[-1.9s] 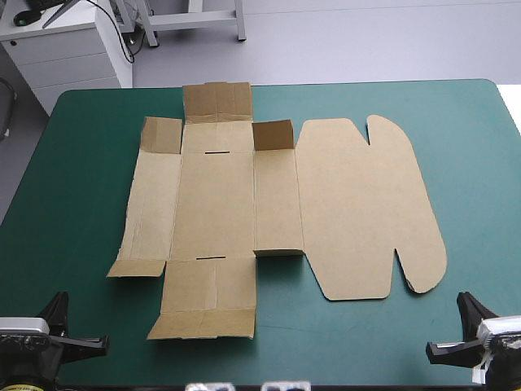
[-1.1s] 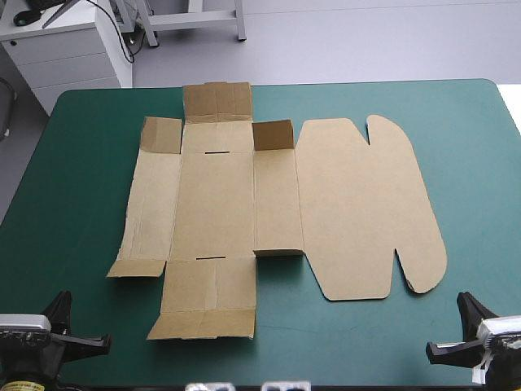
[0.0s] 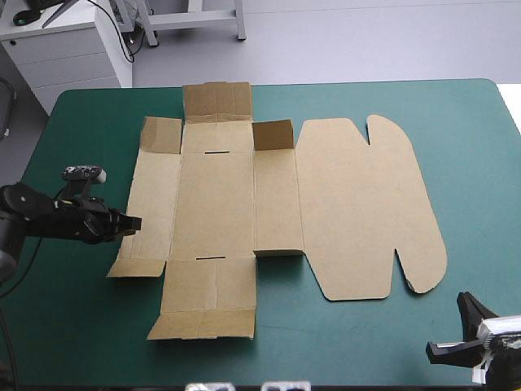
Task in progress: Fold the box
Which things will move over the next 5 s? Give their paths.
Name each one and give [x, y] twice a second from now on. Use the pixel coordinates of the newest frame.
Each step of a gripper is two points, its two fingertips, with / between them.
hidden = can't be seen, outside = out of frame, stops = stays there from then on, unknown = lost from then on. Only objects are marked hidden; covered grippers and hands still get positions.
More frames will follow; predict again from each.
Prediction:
left gripper: [130, 225]/[130, 233] [126, 218]/[124, 224] [122, 227]/[118, 231] [128, 221]/[115, 230] [138, 219]/[127, 230] [141, 221]/[132, 227] [145, 219]/[133, 231] [152, 216]/[138, 231] [165, 217]/[152, 228] [151, 217]/[147, 221] [162, 207]/[158, 209]

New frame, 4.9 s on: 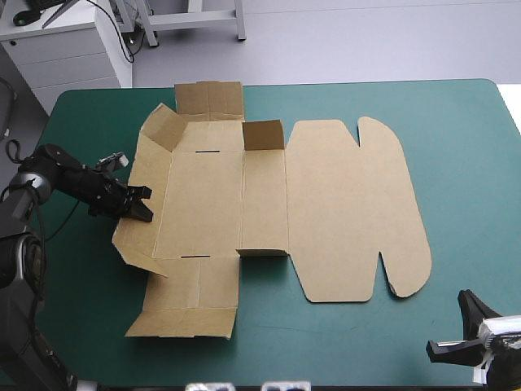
brown cardboard box: [267, 209] [291, 217] [266, 238] [268, 252] [280, 255] [281, 256] [283, 258] [286, 261] [286, 261] [283, 261] [279, 263]
left gripper: [152, 217]/[148, 221] [187, 181]/[183, 179] [203, 176]/[202, 172] [229, 166]/[229, 161] [244, 165]/[244, 160] [246, 173]/[246, 168] [249, 180]/[249, 175] [251, 186]/[251, 181] stops
right gripper: [461, 291]/[468, 290] [460, 290]/[467, 289] [460, 290]/[467, 289] [460, 290]/[467, 289] [460, 290]/[467, 289] [457, 266]/[464, 264] [452, 225]/[458, 221] [447, 184]/[452, 178] [421, 156]/[424, 151] [400, 165]/[402, 160] [387, 197]/[389, 192]

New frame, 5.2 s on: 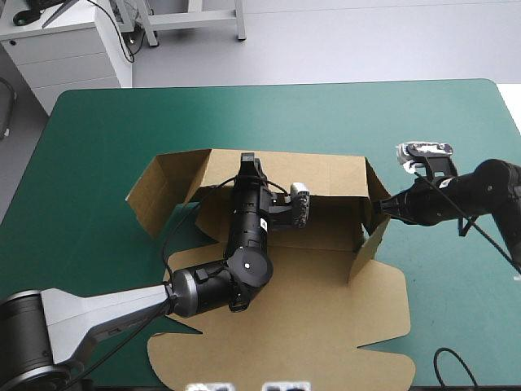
brown cardboard box: [277, 264] [273, 265] [274, 265] [275, 263] [275, 260] [272, 258] [269, 256] [269, 254] [283, 253] [296, 253] [294, 253]
left gripper: [249, 187]/[249, 182] [247, 189]/[247, 184] [246, 188]/[246, 184] [247, 188]/[247, 183] [247, 187]/[247, 182] [247, 186]/[247, 180] [248, 184]/[248, 178] [249, 185]/[249, 175] [250, 196]/[250, 169] [250, 207]/[251, 163] [199, 188]/[200, 162]
right gripper: [382, 209]/[383, 204] [366, 225]/[367, 219] [354, 234]/[354, 227] [346, 229]/[347, 223] [339, 220]/[341, 213] [336, 210]/[342, 202] [334, 201]/[344, 191] [334, 193]/[347, 183] [340, 193]/[350, 186] [345, 192]/[353, 188] [347, 193]/[355, 189]

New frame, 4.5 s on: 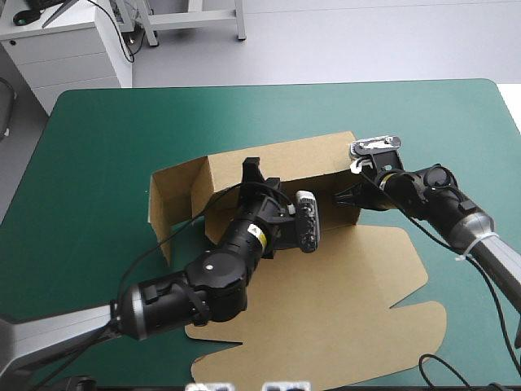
brown cardboard box: [296, 253] [294, 253] [292, 254] [290, 255] [288, 260] [286, 265] [285, 266] [287, 258] [288, 251] stops
left gripper: [251, 207]/[252, 163] [199, 188]/[200, 162] [147, 169]/[148, 161] [106, 154]/[107, 159] [96, 151]/[97, 156] [87, 147]/[88, 152] [80, 145]/[82, 150] [81, 147]/[83, 151] [82, 148]/[84, 153] stops
right gripper: [345, 192]/[353, 188] [347, 193]/[355, 189] [349, 193]/[357, 190] [351, 195]/[359, 192] [353, 202]/[362, 199] [356, 208]/[364, 207] [356, 209]/[365, 208] [350, 194]/[360, 194] [344, 180]/[356, 179] [342, 182]/[357, 180] [343, 190]/[361, 188]

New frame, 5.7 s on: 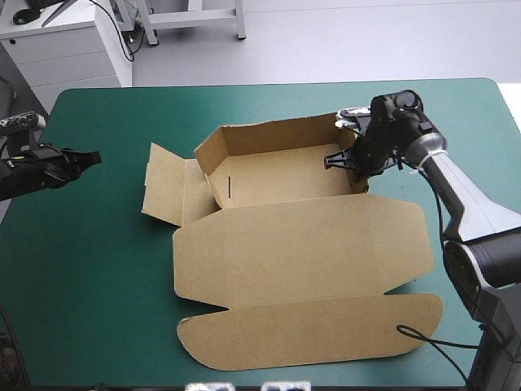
brown cardboard box: [295, 246] [316, 191] [313, 186] [305, 190] [299, 198] [296, 210] stops
left gripper: [86, 153]/[88, 158] [84, 150]/[86, 155] [113, 150]/[114, 155] [147, 149]/[148, 155] [179, 148]/[179, 154] [196, 144]/[196, 151] [200, 140]/[200, 147] [204, 146]/[204, 153] [205, 153]/[205, 160] [209, 157]/[204, 164] [220, 167]/[202, 171]
right gripper: [355, 178]/[362, 177] [397, 141]/[404, 139] [396, 134]/[403, 133] [386, 134]/[393, 132] [371, 135]/[377, 133] [347, 139]/[353, 137] [348, 140]/[353, 137] [349, 140]/[355, 138] [347, 142]/[353, 140] [343, 143]/[349, 141] [341, 142]/[348, 140]

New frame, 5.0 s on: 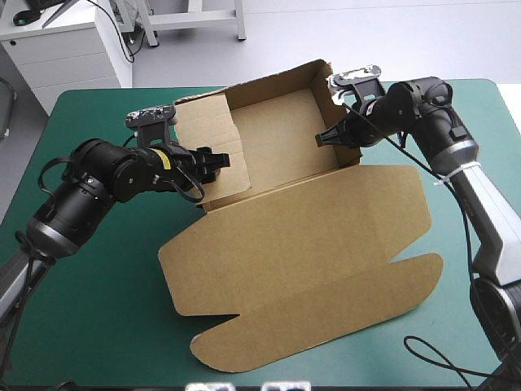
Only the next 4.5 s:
brown cardboard box: [296, 213] [294, 210] [291, 209] [291, 212] [288, 229] [284, 240] [277, 239] [272, 238] stops
left gripper: [220, 167]/[203, 170] [221, 173]/[193, 177] [204, 169]/[193, 173] [207, 168]/[201, 169] [217, 168]/[210, 169] [218, 178]/[209, 178] [215, 178]/[202, 177] [212, 170]/[195, 169] [189, 108]/[170, 110] [133, 87]/[107, 92]
right gripper: [341, 143]/[348, 140] [341, 141]/[348, 138] [341, 141]/[348, 138] [342, 145]/[348, 142] [341, 162]/[348, 160] [336, 174]/[345, 172] [332, 177]/[346, 173] [327, 172]/[347, 166] [325, 146]/[346, 141] [323, 152]/[345, 146]

